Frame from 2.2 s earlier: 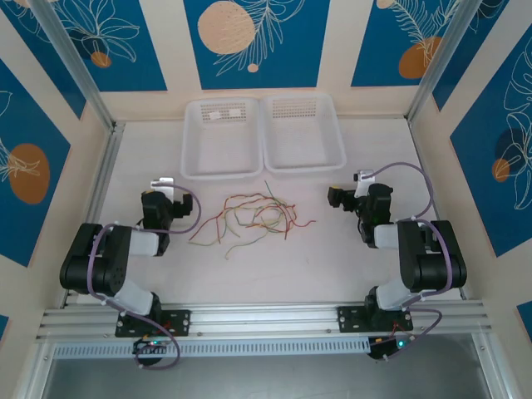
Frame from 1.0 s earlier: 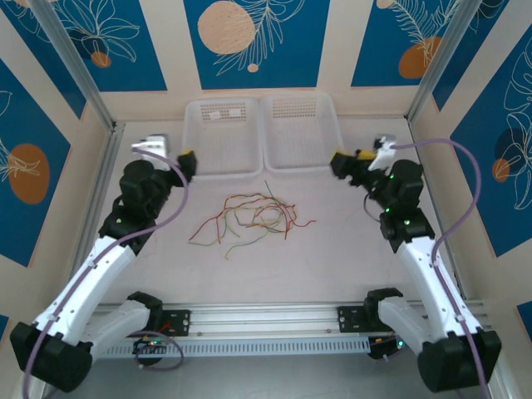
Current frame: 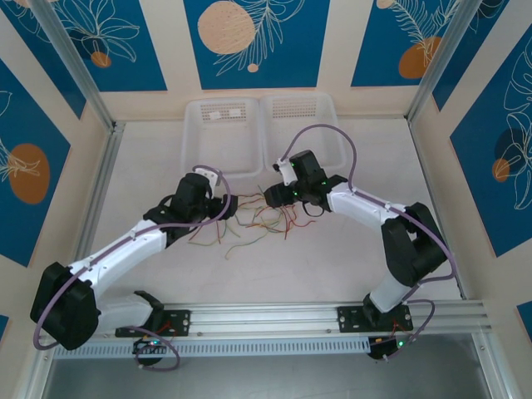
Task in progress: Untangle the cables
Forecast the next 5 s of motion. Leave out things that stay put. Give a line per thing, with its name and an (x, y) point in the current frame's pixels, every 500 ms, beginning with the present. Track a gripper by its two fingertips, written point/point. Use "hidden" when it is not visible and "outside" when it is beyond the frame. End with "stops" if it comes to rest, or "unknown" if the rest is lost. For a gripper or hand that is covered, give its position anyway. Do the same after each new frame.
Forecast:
red cable: (259, 211) (259, 211) (259, 211) (256, 205) (253, 195) (255, 186) (253, 179) (250, 173) (265, 171) (280, 169) (284, 168)
green-yellow cable: (251, 206) (251, 206) (253, 204) (248, 198) (251, 188) (257, 178) (257, 169) (254, 165) (270, 163) (286, 161) (289, 160)
robot's left gripper: (210, 195)/(233, 199) (208, 193)/(232, 197) (208, 191)/(232, 195) (203, 190)/(228, 194) (202, 189)/(227, 193) (209, 178)/(230, 185) (221, 162)/(240, 175) (222, 161)/(242, 176) (212, 160)/(234, 175) (198, 150)/(217, 161) (226, 171)/(237, 184)
robot's right gripper: (268, 196)/(283, 189) (267, 199)/(285, 188) (275, 198)/(281, 194) (274, 181)/(274, 181) (281, 168)/(281, 168) (287, 155)/(287, 155) (290, 136)/(290, 136) (260, 152)/(260, 152) (269, 147)/(269, 147) (319, 141)/(319, 141) (323, 144)/(323, 144)

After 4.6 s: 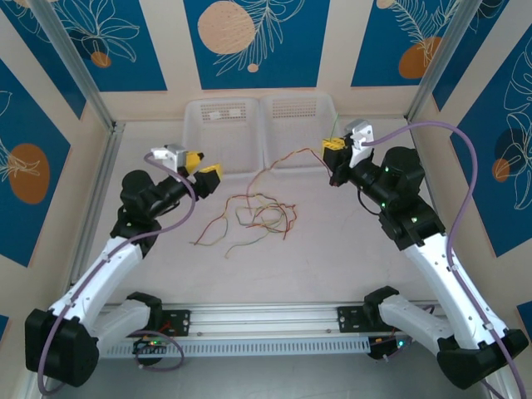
red cable: (283, 169) (284, 168) (284, 167) (286, 165) (287, 163) (285, 160) (286, 157) (291, 153) stops
green-yellow cable: (289, 160) (289, 159) (289, 158) (291, 157) (292, 156) (288, 153) (287, 150) (290, 150) (291, 152) (290, 156) (290, 160)
robot's left gripper: (203, 154)/(219, 165) (229, 174)/(239, 186) (235, 178)/(241, 186) (252, 187)/(254, 191) (250, 183)/(257, 191) (252, 184)/(253, 185) (255, 183)/(255, 183) (259, 171)/(259, 171) (259, 162)/(259, 162) (260, 165)/(260, 165) (264, 152)/(264, 152)
robot's right gripper: (324, 142)/(324, 142) (322, 145)/(322, 145) (324, 144)/(324, 144) (325, 140)/(325, 140) (326, 140)/(326, 140) (322, 143)/(322, 143) (315, 136)/(315, 136) (303, 151)/(328, 145) (322, 153)/(322, 153) (328, 148)/(345, 143) (314, 172)/(328, 161)

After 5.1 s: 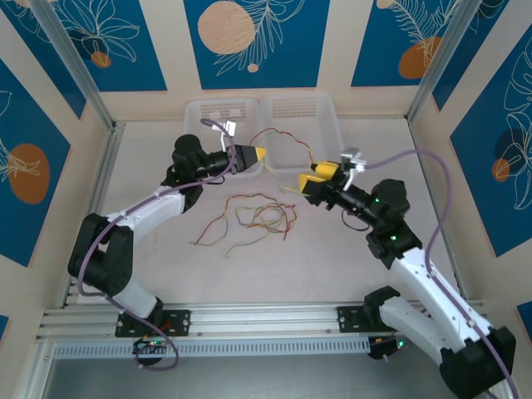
red cable: (289, 150) (301, 188) (285, 199) (280, 199) (281, 202) (284, 208) (283, 207) (282, 199) (305, 185) (328, 170) (370, 164)
green-yellow cable: (285, 155) (302, 200) (288, 217) (281, 219) (280, 220) (279, 226) (279, 224) (272, 222) (270, 196) (267, 171) (240, 147)
robot's left gripper: (265, 151)/(265, 151) (267, 169)/(267, 169) (258, 195)/(258, 195) (256, 195)/(256, 195) (256, 194)/(256, 194) (257, 194)/(257, 194) (258, 194)/(258, 194) (256, 193)/(256, 193) (240, 177)/(240, 177) (225, 167)/(225, 167) (181, 144)/(181, 144)
robot's right gripper: (301, 175)/(313, 165) (324, 155)/(348, 137) (294, 148)/(307, 141) (259, 176)/(267, 170) (258, 183)/(263, 179) (257, 187)/(262, 182) (256, 190)/(259, 187) (264, 180)/(264, 180) (310, 148)/(310, 148) (364, 141)/(365, 141) (417, 151)/(417, 152)

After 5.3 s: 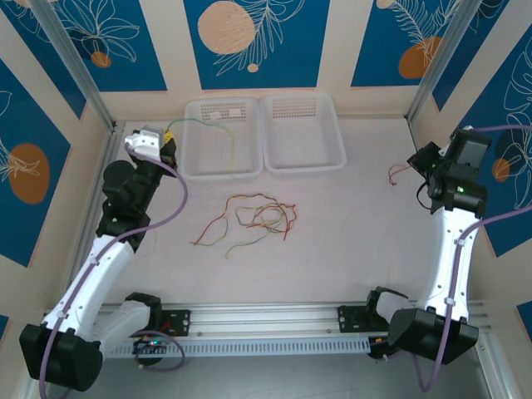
red cable: (407, 169) (379, 178) (381, 176) (384, 174) (383, 175) (381, 175) (378, 175) (374, 175) (358, 164) (336, 124) (315, 110)
green-yellow cable: (205, 136) (203, 123) (216, 125) (231, 131) (235, 145) (233, 155) (231, 157) (229, 153) stops
robot's left gripper: (169, 132)/(169, 132) (172, 122)/(172, 122) (178, 115)/(178, 115) (199, 121)/(199, 121) (218, 137)/(218, 137) (219, 149)/(219, 149) (219, 151)/(220, 151) (206, 132)/(230, 144) (204, 102)/(233, 117) (203, 151)/(233, 163) (191, 187)/(221, 195)
robot's right gripper: (425, 154)/(425, 154) (415, 150)/(415, 150) (414, 150)/(414, 150) (414, 150)/(414, 150) (414, 151)/(414, 151) (411, 151)/(411, 151) (409, 149)/(409, 149) (407, 149)/(407, 149) (381, 142)/(381, 142) (362, 82)/(362, 82) (323, 68)/(323, 68)

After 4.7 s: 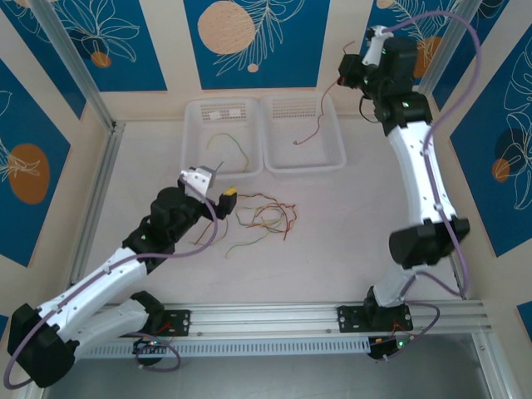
red cable: (327, 98) (306, 123) (295, 153) (301, 155) stops
red cable: (246, 212) (246, 212) (246, 212) (246, 212) (246, 212) (246, 212) (246, 212) (246, 212) (239, 212) (227, 212) (214, 213)
green-yellow cable: (235, 216) (235, 216) (235, 216) (235, 216) (235, 216) (235, 216) (235, 216) (235, 216) (229, 217) (218, 219) (207, 221)
green-yellow cable: (252, 228) (252, 228) (252, 228) (252, 228) (252, 228) (252, 228) (252, 228) (252, 228) (245, 225) (234, 221) (223, 217)
robot's left gripper: (205, 175)/(233, 188) (186, 190)/(218, 196) (189, 187)/(221, 194) (193, 185)/(224, 193) (207, 179)/(220, 182) (212, 195)/(226, 198) (229, 206)/(243, 212) (260, 219)/(275, 237) (269, 226)/(273, 231) (271, 213)/(271, 213) (240, 208)/(240, 208)
robot's right gripper: (344, 60)/(344, 60) (311, 95)/(311, 95) (298, 137)/(300, 137) (288, 132)/(312, 126) (270, 126)/(294, 110) (266, 197)/(277, 191) (276, 207)/(281, 206) (302, 205)/(307, 204) (309, 202)/(314, 202) (311, 201)/(317, 201) (299, 202)/(311, 203)

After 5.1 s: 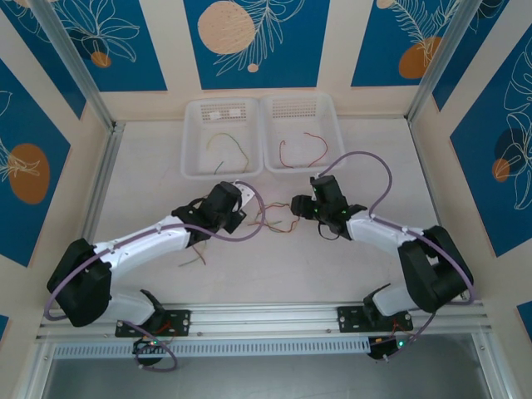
red cable: (277, 217) (277, 217) (275, 210) (290, 189) (286, 178) (275, 183) (274, 184) (274, 183) stops
green-yellow cable: (278, 218) (278, 218) (276, 210) (291, 189) (286, 175) (272, 179) (269, 181) stops
robot's left gripper: (234, 206)/(234, 206) (226, 202)/(226, 202) (218, 195)/(232, 205) (217, 183)/(237, 195) (225, 177)/(246, 192) (209, 171)/(224, 179) (230, 171)/(240, 182) (231, 170)/(240, 182) (235, 172)/(247, 186) (244, 178)/(251, 187) (238, 180)/(240, 181)
robot's right gripper: (296, 203)/(310, 204) (291, 211)/(303, 212) (295, 212)/(295, 212) (313, 190)/(313, 190) (313, 177)/(313, 177) (299, 181)/(299, 181) (294, 183)/(294, 183) (297, 180)/(297, 180) stops

